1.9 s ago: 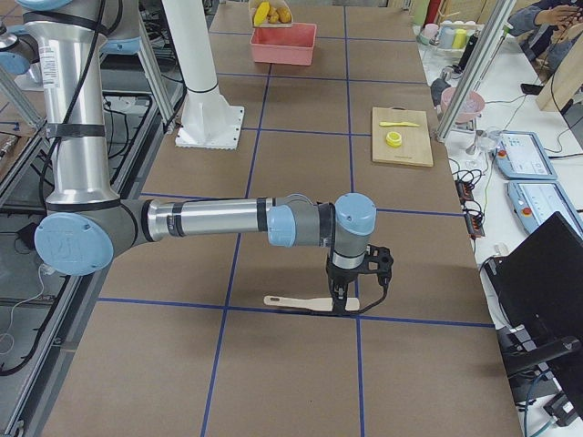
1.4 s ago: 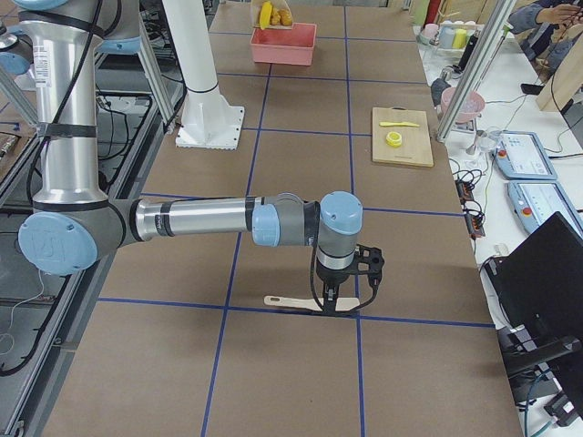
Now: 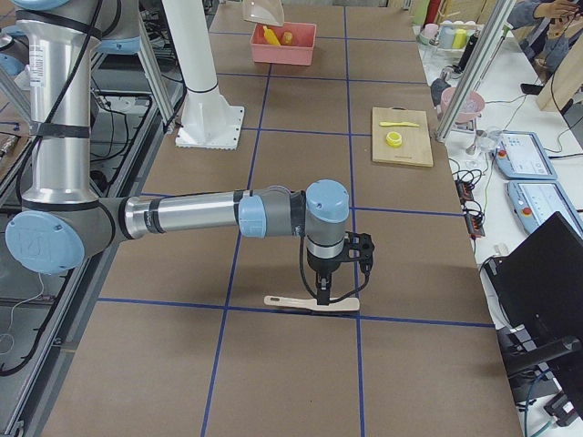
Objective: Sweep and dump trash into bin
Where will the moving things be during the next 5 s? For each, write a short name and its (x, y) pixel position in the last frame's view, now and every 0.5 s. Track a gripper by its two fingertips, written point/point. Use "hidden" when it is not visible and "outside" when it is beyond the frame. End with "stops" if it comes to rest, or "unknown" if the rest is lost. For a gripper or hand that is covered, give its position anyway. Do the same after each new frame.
beige dustpan: (263, 8) (263, 4) (262, 2) hidden hidden hidden hidden hidden hidden (357, 2) (355, 17)
robot's left gripper: outside outside outside outside outside outside outside outside outside outside (338, 4)/(334, 6)
robot's right gripper: (323, 270)/(323, 301) (312, 266)/(313, 297) stops

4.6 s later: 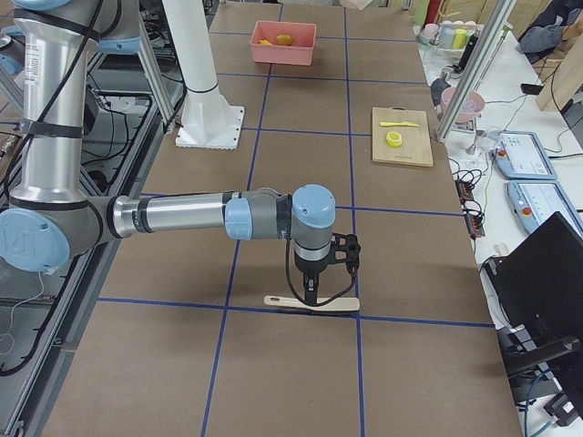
beige dustpan: (357, 2) (354, 24) (350, 46) (335, 67) (327, 84) (328, 94) (326, 99) (323, 101) stops
robot's left gripper: outside (339, 11)/(335, 13) (336, 35)/(331, 35) (328, 55)/(322, 55) (325, 71)/(319, 71) (330, 80)/(324, 80) (329, 86)/(323, 86) (327, 88)/(320, 87) (332, 87)/(315, 85) (338, 78)/(320, 76) (355, 49)/(338, 50)

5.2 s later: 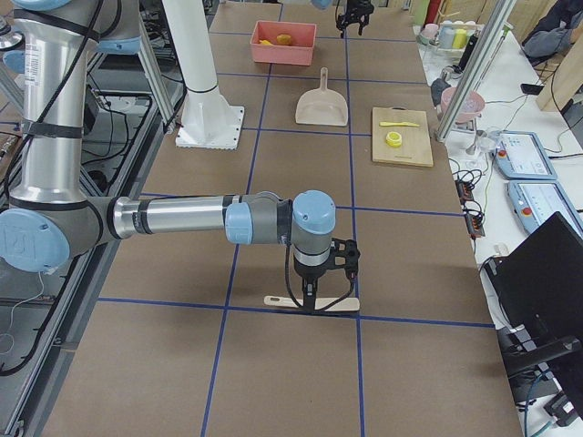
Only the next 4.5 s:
robot's left gripper: (359, 38)/(343, 40) (358, 6)/(347, 12) outside outside outside stops

